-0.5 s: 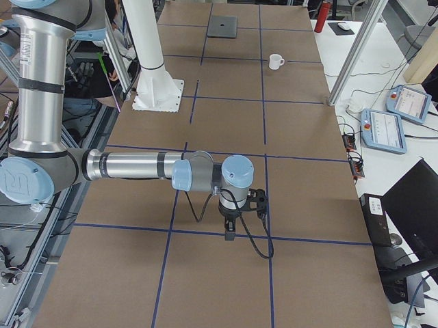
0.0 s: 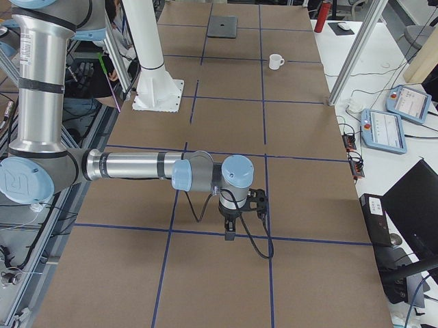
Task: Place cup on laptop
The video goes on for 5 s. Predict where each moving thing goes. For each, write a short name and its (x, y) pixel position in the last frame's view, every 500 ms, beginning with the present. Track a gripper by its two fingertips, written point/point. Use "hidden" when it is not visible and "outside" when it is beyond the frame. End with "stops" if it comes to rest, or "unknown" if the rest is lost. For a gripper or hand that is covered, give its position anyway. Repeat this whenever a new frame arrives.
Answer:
white mug: (276, 61) (276, 61) (276, 61) (276, 61) (276, 61) (276, 61) (276, 61) (276, 55) (276, 48) (269, 31) (253, 14)
right gripper: outside outside outside (268, 22)/(268, 20) (276, 43)/(276, 40) (284, 62)/(284, 59) (280, 67)/(280, 64) (281, 60)/(281, 57) (282, 52)/(282, 51) (275, 35)/(275, 33) (259, 18)/(259, 17)

